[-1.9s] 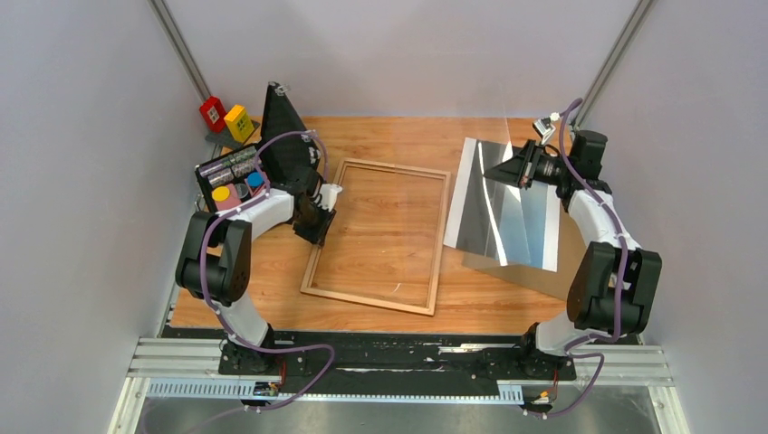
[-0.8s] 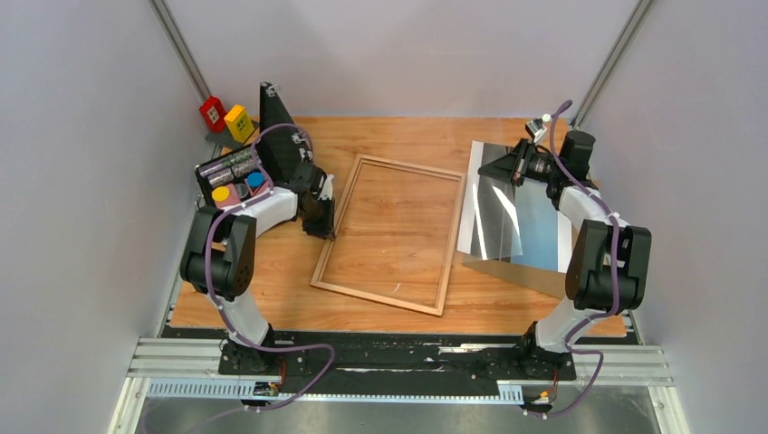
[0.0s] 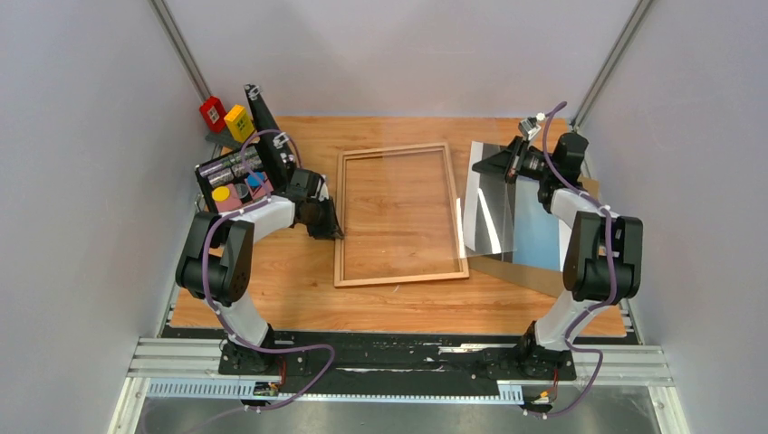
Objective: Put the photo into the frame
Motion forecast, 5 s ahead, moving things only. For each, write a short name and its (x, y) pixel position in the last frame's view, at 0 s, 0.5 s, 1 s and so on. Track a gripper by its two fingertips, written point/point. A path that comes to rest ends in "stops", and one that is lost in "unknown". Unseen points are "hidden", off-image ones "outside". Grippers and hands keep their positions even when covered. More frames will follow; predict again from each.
clear plastic sheet: (439, 189) (433, 189) (426, 189) (413, 191) (402, 195) (399, 198) (397, 200) (396, 203) (396, 205) stops
robot's left gripper: (337, 237)/(342, 236) (335, 236)/(346, 233) (325, 233)/(351, 229) (326, 219)/(352, 221) (328, 213)/(348, 215) (325, 222)/(339, 224) (328, 224)/(338, 226) stops
robot's right gripper: (473, 165)/(473, 165) (470, 166)/(470, 166) (461, 166)/(461, 167) (447, 171)/(447, 171) (435, 178)/(435, 179) (432, 179)/(432, 179) (429, 181)/(429, 181) (428, 183)/(428, 184) (428, 185)/(428, 185) (428, 189)/(428, 189) (429, 192)/(429, 193)

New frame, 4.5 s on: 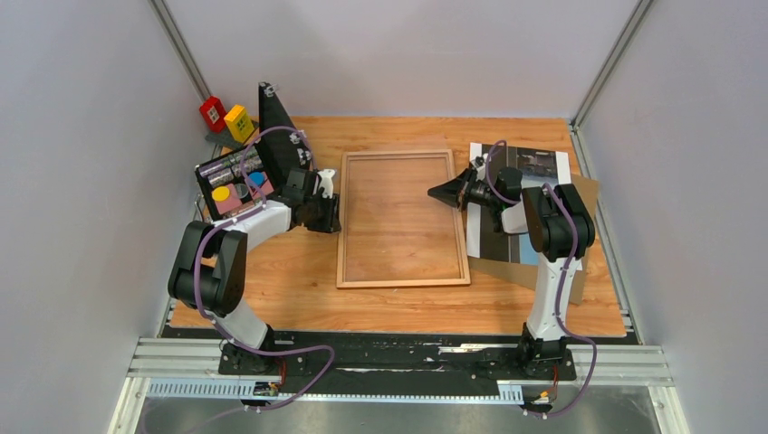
robot's right gripper: (429, 189)/(428, 190) (429, 192)/(429, 193) (428, 193)/(428, 194) (427, 195)/(427, 196) (427, 198)/(427, 199) (425, 200)/(426, 201) stops

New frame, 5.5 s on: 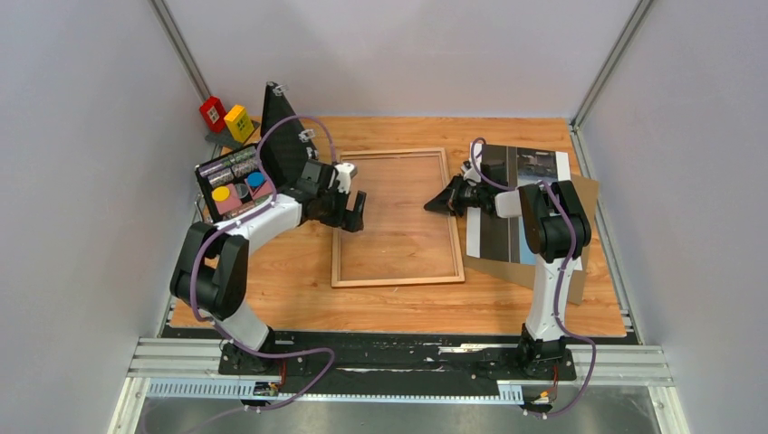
robot's left gripper: (336, 219)/(363, 227) (378, 192)/(403, 204) (395, 207)/(419, 218) stops
robot's right gripper: (426, 205)/(426, 206) (426, 205)/(427, 205) (425, 202)/(426, 203) (424, 202)/(425, 203) (424, 203)/(425, 204) (423, 201)/(427, 205) (425, 199)/(431, 204) (431, 194)/(439, 199) (442, 189)/(450, 193) (445, 191)/(454, 195) (444, 203)/(454, 202)

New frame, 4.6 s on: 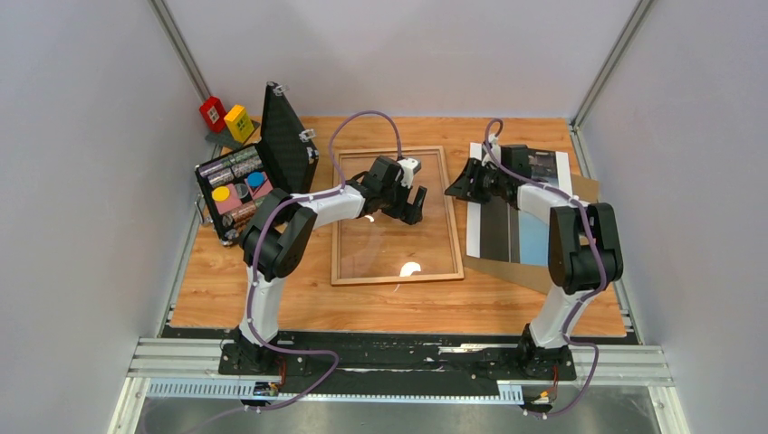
robot's left gripper: (398, 208)/(421, 219) (397, 208)/(420, 219) (395, 208)/(420, 220) (388, 205)/(413, 218) (362, 209)/(388, 222) (359, 206)/(385, 220) (356, 207)/(382, 220) (354, 207)/(380, 220) (353, 206)/(379, 220) (347, 210)/(373, 223) (341, 213)/(368, 225)
robot's right gripper: (446, 192)/(455, 196) (444, 205)/(454, 203) (449, 221)/(459, 217) (448, 215)/(462, 211) (440, 217)/(459, 212) (443, 217)/(454, 215) (451, 211)/(453, 210) (446, 211)/(466, 208) (438, 211)/(459, 209) (443, 211)/(451, 210) (450, 205)/(451, 204)

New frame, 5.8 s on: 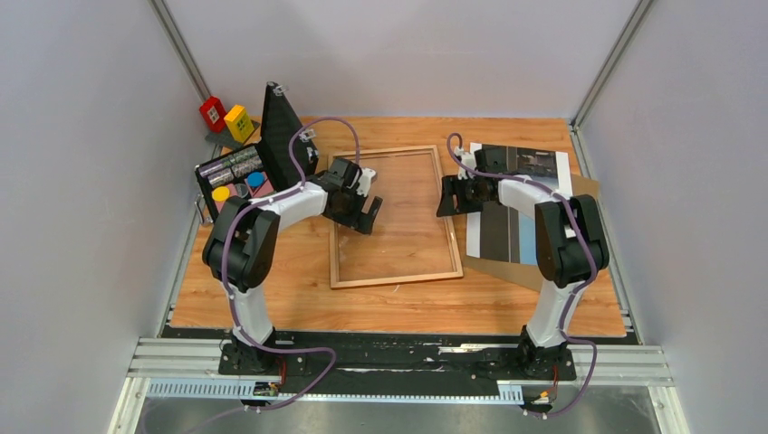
robot's left gripper: (345, 222)/(370, 233) (361, 215)/(384, 226) (381, 216)/(402, 227) (384, 217)/(403, 229) (373, 223)/(393, 236) (353, 222)/(376, 235) (339, 226)/(365, 238) (342, 229)/(367, 240) (349, 226)/(373, 237) (354, 224)/(378, 234) (364, 221)/(386, 232)
robot's right gripper: (438, 214)/(455, 213) (433, 216)/(451, 215) (438, 214)/(445, 214) (448, 208)/(449, 208) (444, 209)/(457, 210) (436, 204)/(449, 206) (434, 204)/(447, 206) (431, 203)/(443, 205) (434, 202)/(445, 204) (444, 198)/(449, 201) (438, 201)/(441, 203)

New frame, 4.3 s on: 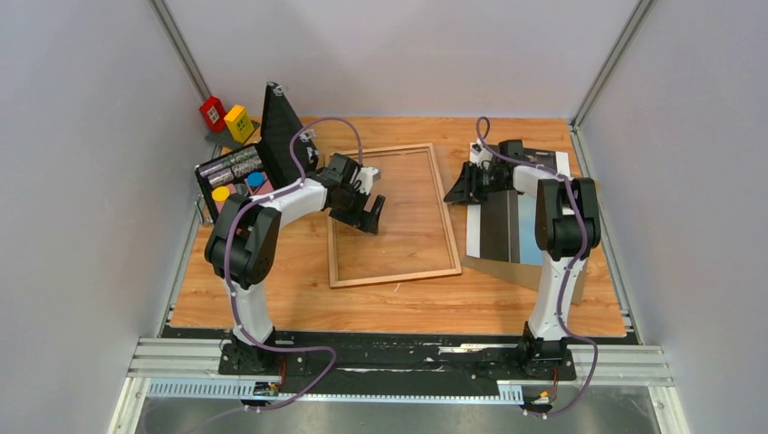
clear plastic sheet: (392, 212) (397, 209) (402, 206) (406, 207) (409, 207) (410, 207) (403, 201) (392, 198) (387, 197) (383, 200) (382, 200)
robot's left gripper: (354, 224)/(378, 234) (363, 221)/(385, 232) (364, 221)/(386, 232) (366, 220)/(388, 231) (366, 220)/(388, 231) (349, 219)/(372, 231) (327, 206)/(353, 219) (310, 223)/(336, 235) (314, 224)/(337, 234) (318, 225)/(338, 232) (319, 233)/(337, 237)
robot's right gripper: (444, 200)/(450, 202) (439, 200)/(442, 202) (440, 203)/(442, 205) (443, 203)/(446, 205) (445, 203)/(445, 203) (448, 200)/(449, 200) (441, 192)/(441, 192) (425, 188)/(425, 189) (423, 185)/(423, 186) (416, 192)/(416, 192) (413, 192)/(413, 192)

